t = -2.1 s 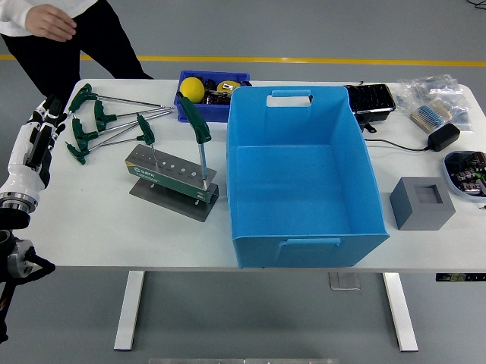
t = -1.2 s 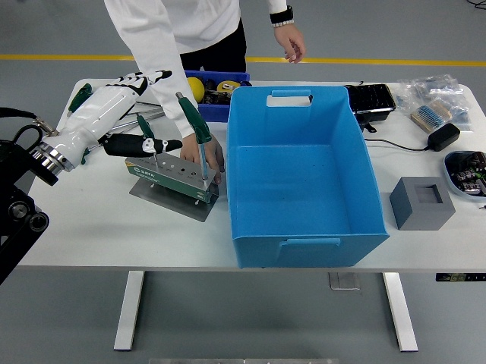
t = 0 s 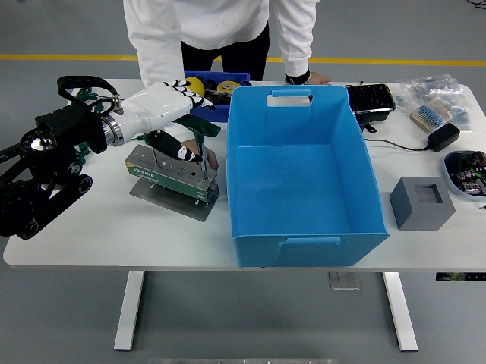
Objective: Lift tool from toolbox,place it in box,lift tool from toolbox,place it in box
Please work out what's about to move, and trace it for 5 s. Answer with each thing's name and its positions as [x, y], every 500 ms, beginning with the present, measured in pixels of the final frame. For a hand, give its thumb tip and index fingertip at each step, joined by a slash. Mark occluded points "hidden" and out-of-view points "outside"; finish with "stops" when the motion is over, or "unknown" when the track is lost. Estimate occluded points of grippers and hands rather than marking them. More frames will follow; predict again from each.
large green T-handle hex key: [200, 143] [200, 143] [200, 143] [200, 143] [200, 141] [203, 134] [211, 111] [245, 78] [286, 126] [301, 166] [311, 170]
white and black robot hand: [202, 159]/[213, 107] [205, 152]/[202, 115] [213, 151]/[199, 115] [217, 145]/[197, 113] [220, 140]/[197, 111] [223, 132]/[199, 99] [230, 105]/[210, 68] [265, 64]/[243, 24] [311, 115]/[289, 76] [326, 157]/[313, 121] [336, 158]/[330, 124]
human hand on the left: [217, 168]/[212, 181] [219, 168]/[213, 189] [221, 168]/[213, 190] [221, 168]/[213, 190] [221, 168]/[213, 190] [220, 170]/[215, 193] [219, 168]/[215, 193] [207, 160]/[199, 176] [191, 154]/[182, 161] outside outside

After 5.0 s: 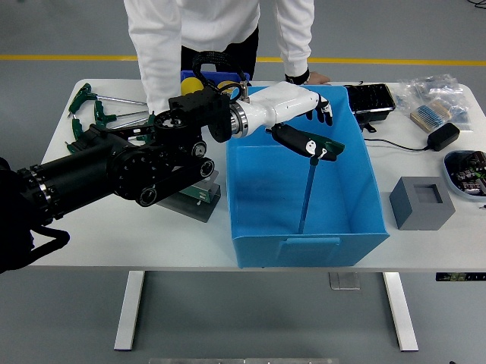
large green T-handle hex key: [311, 170] [281, 174] stops
white and black robot hand: [336, 158]/[330, 124] [338, 145]/[339, 100] [283, 118]/[275, 80] [193, 86]/[173, 65] [145, 88]/[127, 81] [86, 120]/[83, 140] [103, 132]/[122, 159] [116, 128]/[144, 155] [120, 121]/[147, 149] [126, 117]/[152, 145] [128, 111]/[156, 140]
human hand on the right: [310, 83]/[328, 83] [308, 83]/[326, 83] [308, 57]/[332, 66] [282, 96]/[308, 107] [311, 67]/[326, 67] [304, 83]/[321, 83] stops

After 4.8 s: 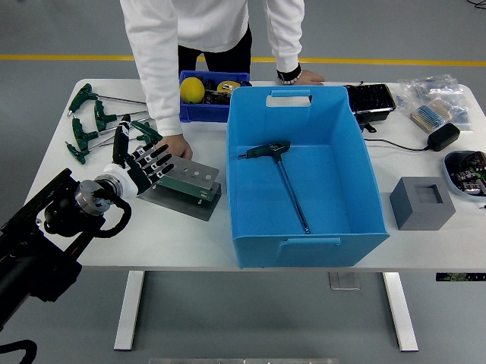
small green T-handle hex key: [150, 143] [150, 142] [151, 124] [163, 75] [279, 106] [295, 132] [306, 168] [312, 219] [308, 221] stops
white and black robot hand: [128, 115]/[153, 144] [128, 107]/[159, 134] [122, 87]/[163, 108] [131, 32]/[173, 64] [258, 55]/[300, 96] [306, 103]/[309, 131] [336, 139]/[312, 148] [335, 133]/[313, 108] [275, 84]/[258, 42] [146, 83]/[133, 62] [53, 89]/[57, 85]
human hand on the left: [190, 158]/[180, 162] [188, 158]/[178, 160] [159, 74]/[145, 86] outside outside outside outside outside outside outside outside
human hand on the right: [304, 83]/[321, 83] [304, 83]/[321, 83] [304, 83]/[321, 83] [268, 43]/[276, 48] [189, 11]/[196, 18] [83, 16]/[95, 22] [1, 17]/[5, 22] outside outside outside outside

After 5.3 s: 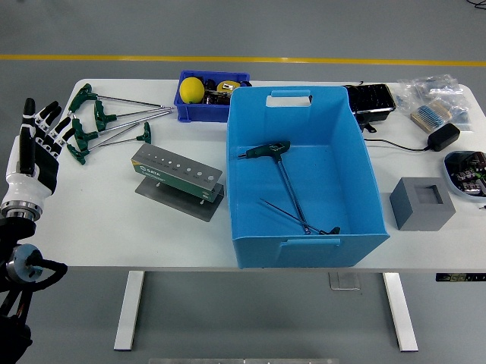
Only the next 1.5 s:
white and black robot hand: [30, 99]/[57, 102] [27, 95]/[66, 101] [29, 88]/[67, 93] [33, 85]/[71, 90]

